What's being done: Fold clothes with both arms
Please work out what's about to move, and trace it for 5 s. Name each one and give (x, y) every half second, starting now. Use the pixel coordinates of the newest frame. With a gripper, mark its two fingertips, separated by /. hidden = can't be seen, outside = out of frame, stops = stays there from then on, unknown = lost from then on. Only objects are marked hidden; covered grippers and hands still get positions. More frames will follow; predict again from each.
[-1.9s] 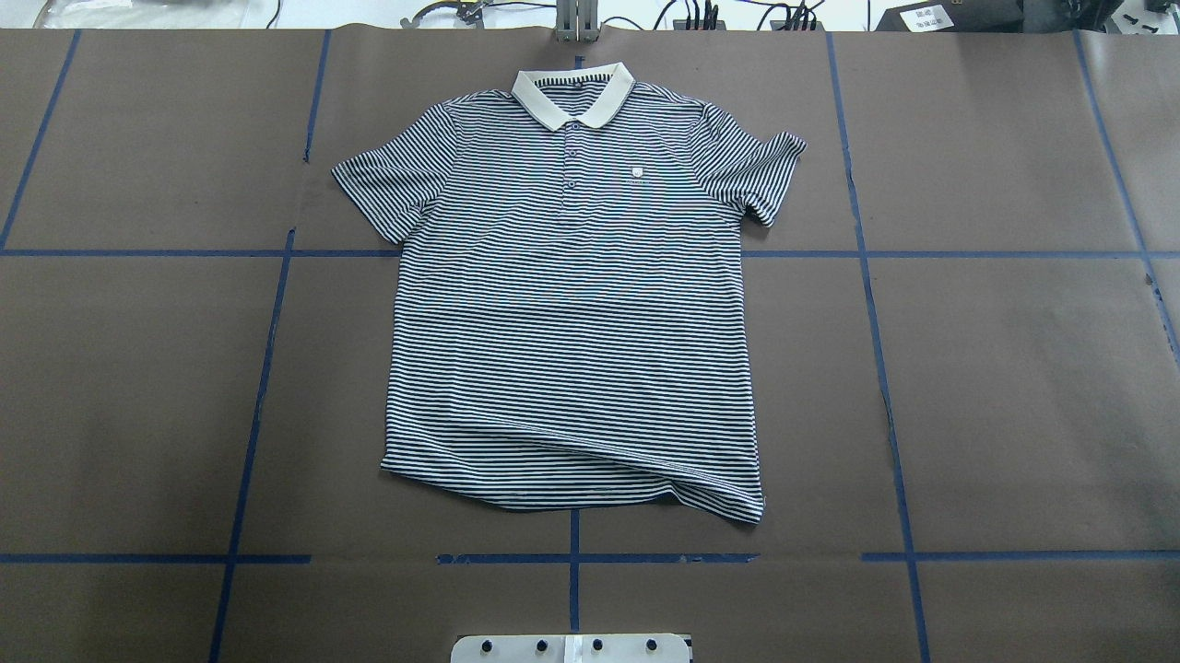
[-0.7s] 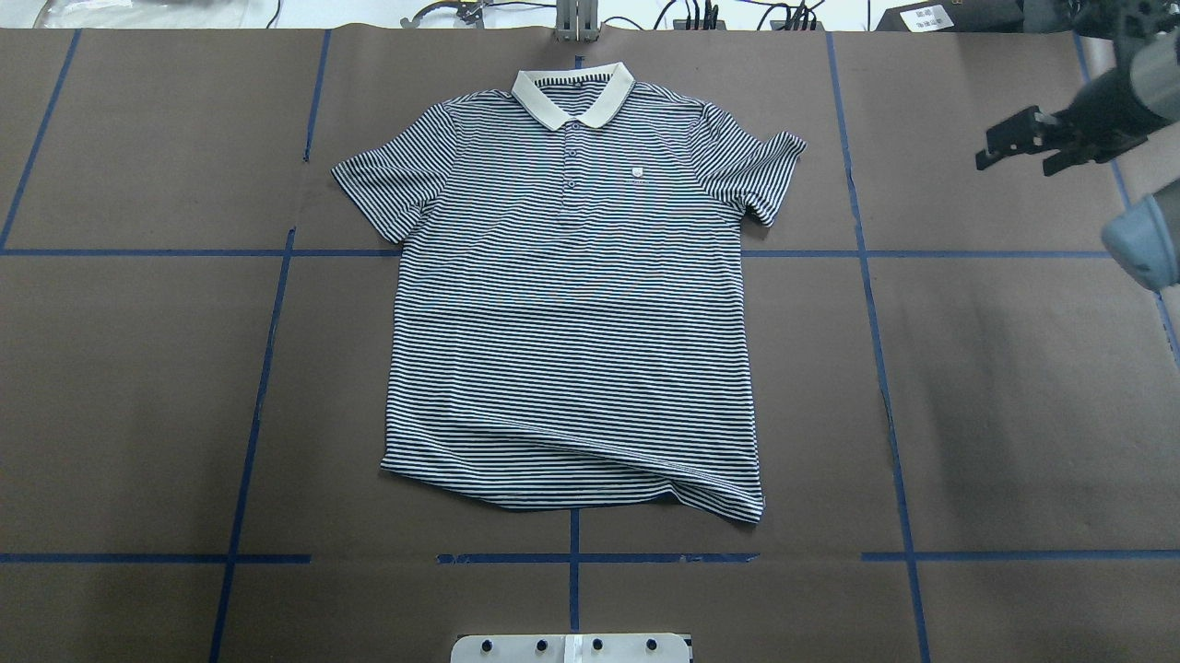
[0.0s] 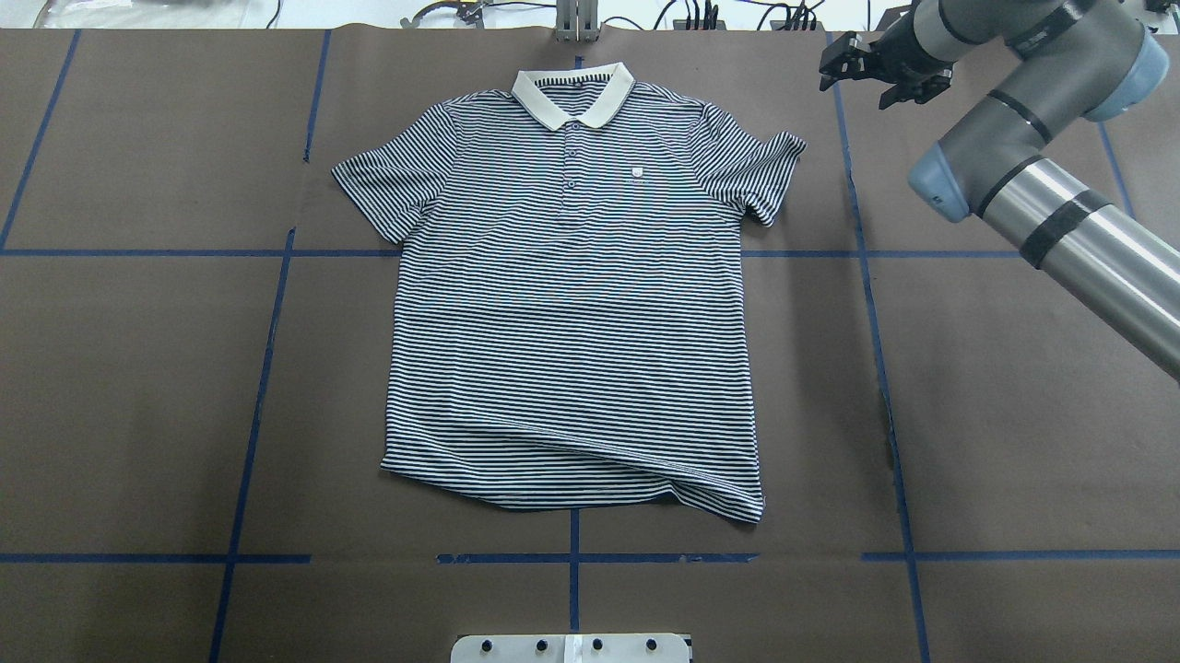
robot's right gripper: (822, 87)/(876, 104) (779, 98)/(827, 121) (785, 122)/(826, 141) (793, 139)/(818, 150) (800, 147)/(800, 147) (799, 141)/(800, 141) (780, 126)/(819, 140) (771, 129)/(813, 126) (772, 140)/(807, 130) (779, 144)/(806, 136) (792, 142)/(792, 142)

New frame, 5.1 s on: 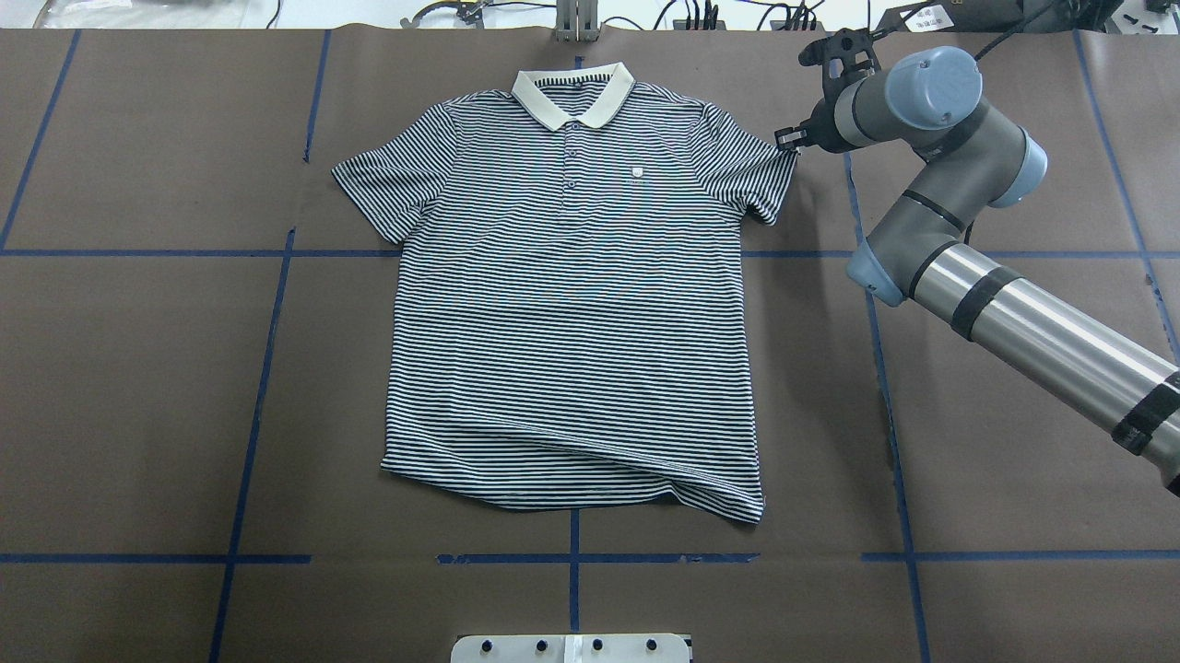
robot's left gripper: outside outside outside outside outside outside (55, 127)/(107, 134) (254, 145)/(310, 150) (308, 156)/(349, 163) (325, 168)/(359, 175) (340, 162)/(364, 166)
robot's right gripper: (790, 140)/(790, 140) (759, 138)/(759, 138) (661, 151)/(661, 151) (630, 158)/(631, 158) (620, 155)/(652, 151) (652, 128)/(716, 124) (742, 155)/(807, 155) (835, 153)/(897, 162) (862, 166)/(923, 175) stops

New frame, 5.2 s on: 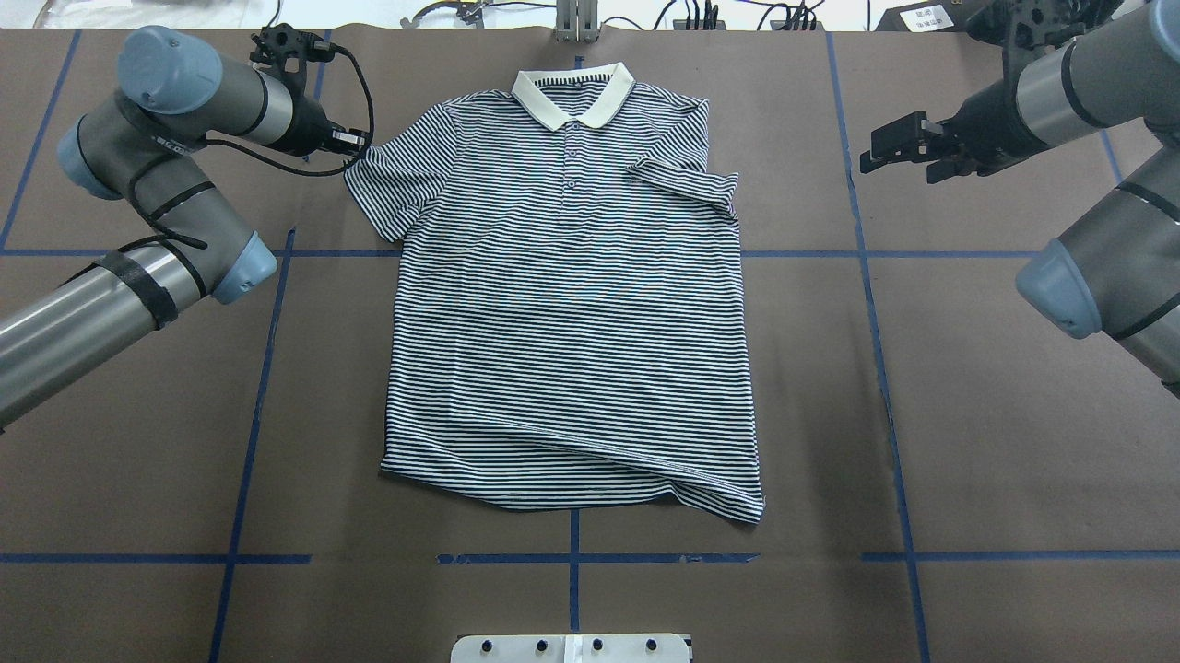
robot's left gripper: (368, 151)/(369, 151) (468, 157)/(469, 157) (501, 151)/(501, 151) (473, 154)/(508, 152) (425, 195)/(473, 194) (418, 200)/(466, 198) (416, 202)/(463, 201) (413, 204)/(461, 203) (413, 205)/(460, 204) (413, 203)/(461, 202) (378, 260)/(426, 251)
robot's right gripper: (863, 166)/(925, 175) (864, 167)/(925, 177) (863, 170)/(924, 179) (799, 175)/(860, 198) (713, 345)/(776, 379) (718, 480)/(772, 517) (729, 493)/(777, 526) (734, 491)/(774, 521) (739, 487)/(771, 510) (751, 497)/(754, 499) (745, 494)/(746, 494)

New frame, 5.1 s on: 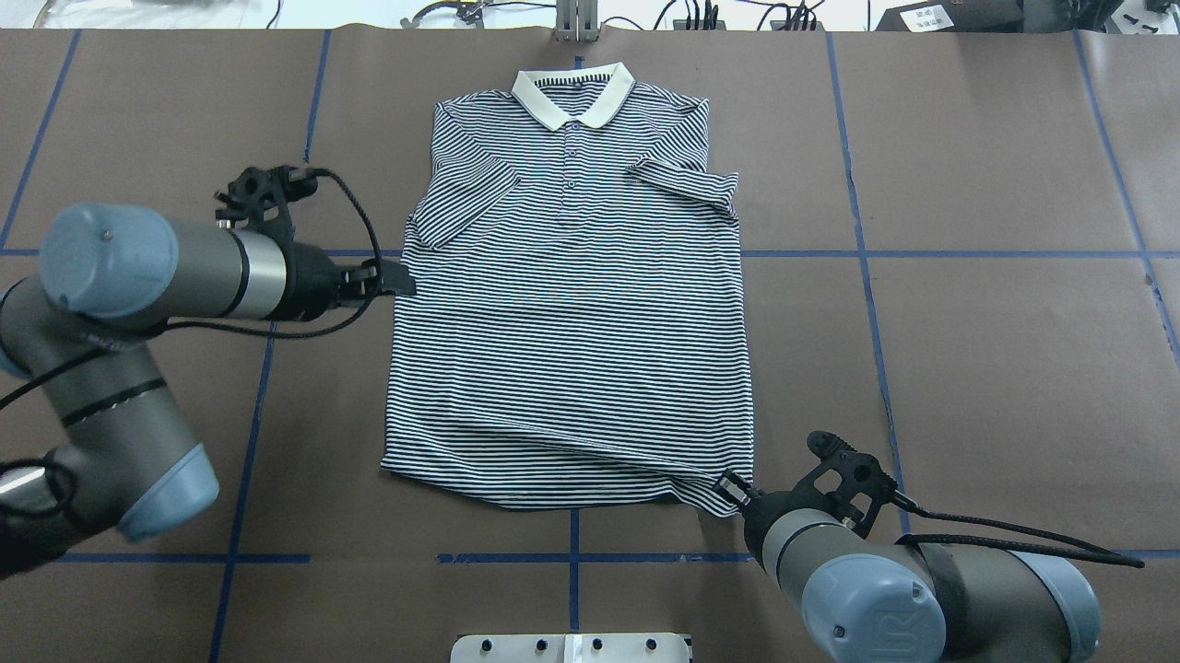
striped polo shirt: (573, 300) (573, 300) (573, 300) (573, 300) (573, 300) (573, 300) (574, 306) (577, 334) (577, 318) (574, 254) (569, 226)
robot's left gripper: (367, 293)/(416, 282) (355, 439)/(408, 424) (367, 471)/(420, 457) (378, 472)/(428, 459) (383, 470)/(424, 460) (392, 463)/(417, 457) (405, 453)/(407, 452) (385, 478)/(386, 478) (409, 450)/(411, 449) (403, 272)/(404, 272) (405, 182)/(406, 181)
robot's right gripper: (745, 493)/(745, 494) (746, 492)/(747, 493) (747, 491)/(748, 492) (748, 491)/(748, 492) (748, 491)/(749, 492) (748, 491)/(749, 491) (757, 490)/(758, 490) (796, 513)/(797, 513) (786, 442)/(787, 443) (750, 253)/(751, 254) (731, 136)/(731, 136)

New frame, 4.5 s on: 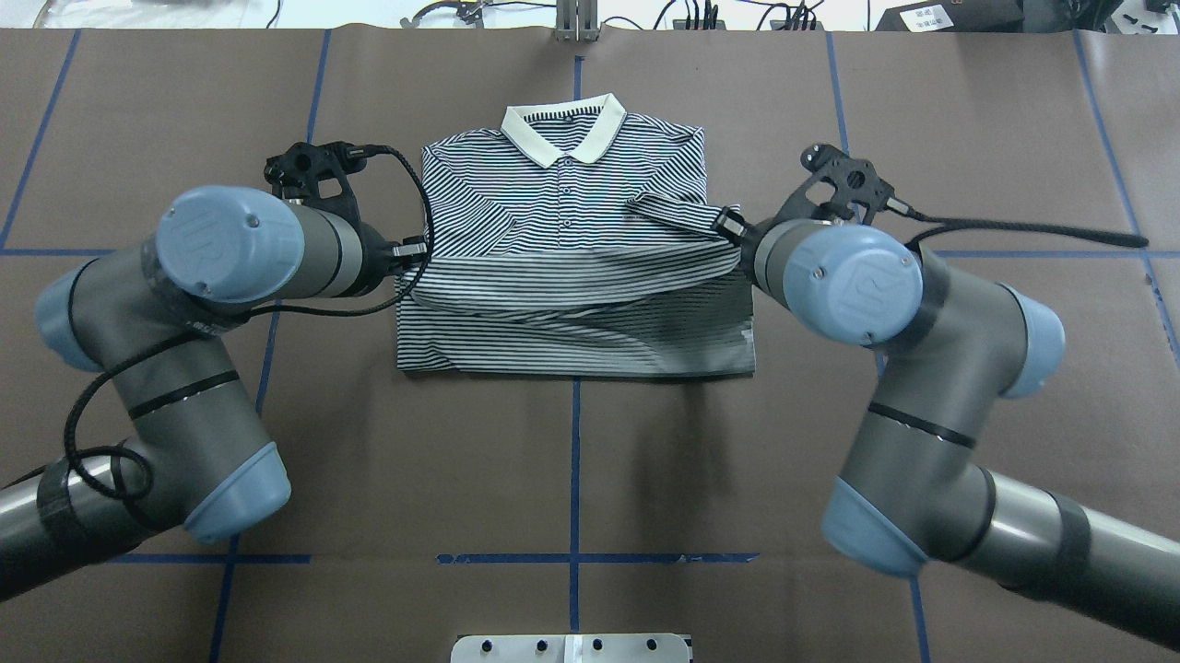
striped polo shirt: (573, 249) (569, 225) (563, 219) (556, 217) (555, 215) (557, 215) (557, 215) (557, 215) (557, 215) (562, 221) (587, 249)
robot's left gripper: (402, 261)/(404, 261) (405, 177)/(406, 177) (405, 162)/(407, 162) (394, 156)/(396, 156) (383, 154)/(400, 151) (363, 137)/(397, 129) (357, 137)/(391, 129) stops
robot's right gripper: (749, 239)/(750, 240) (730, 130)/(731, 130) (724, 114)/(725, 115) (712, 114)/(718, 118) (700, 114)/(718, 124) (695, 156)/(729, 176) (705, 246)/(745, 275) (718, 273)/(756, 299) (719, 279)/(750, 301) (730, 291)/(731, 292) (750, 327)/(751, 328)

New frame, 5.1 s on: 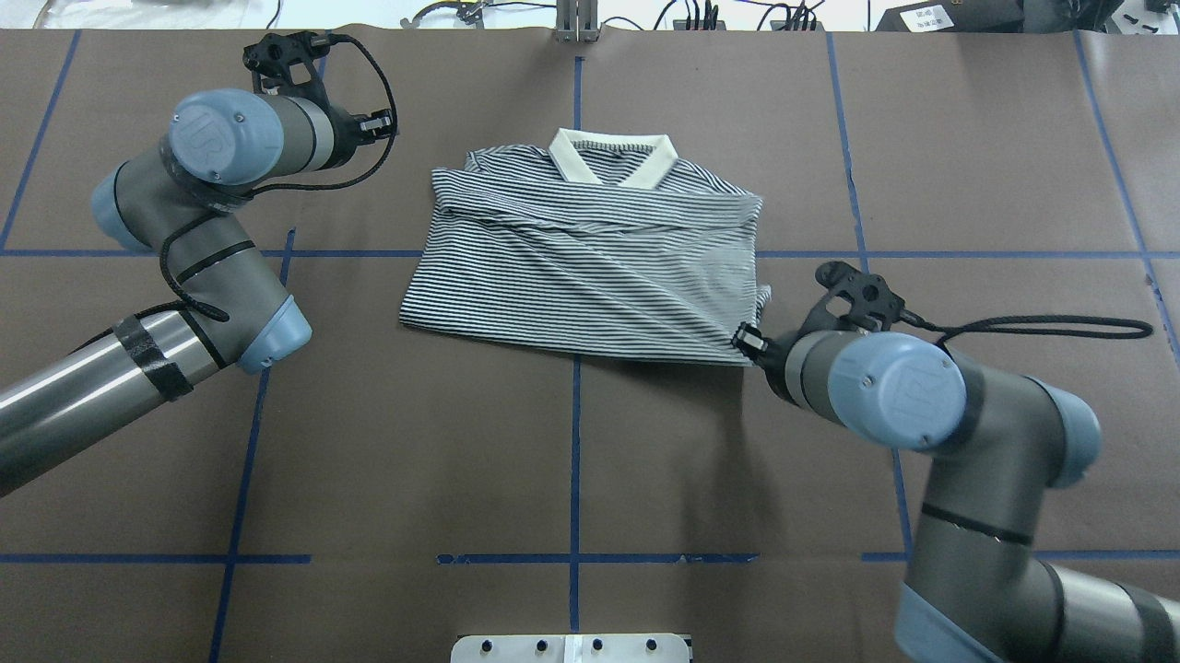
striped polo shirt: (592, 254) (673, 387) (701, 449) (701, 449) (701, 449) (701, 449) (701, 449) (679, 440) (615, 379) (582, 325) (579, 322)
robot's left gripper: (356, 137)/(390, 129) (385, 158)/(419, 148) (431, 272)/(465, 258) (457, 393)/(497, 379) (463, 413)/(503, 401) (472, 407)/(504, 397) (481, 404)/(496, 399) (471, 365)/(472, 364) (466, 206)/(467, 205) (487, 130)/(488, 130) (467, 132)/(500, 122)
robot's right gripper: (761, 360)/(762, 361) (828, 585)/(829, 586) (819, 628)/(856, 648) (800, 455)/(871, 511) (802, 438)/(872, 495) (803, 437)/(872, 494) (802, 437)/(871, 493) (792, 434)/(861, 490) (786, 397)/(852, 455) (773, 351)/(836, 412) (698, 317)/(762, 369)

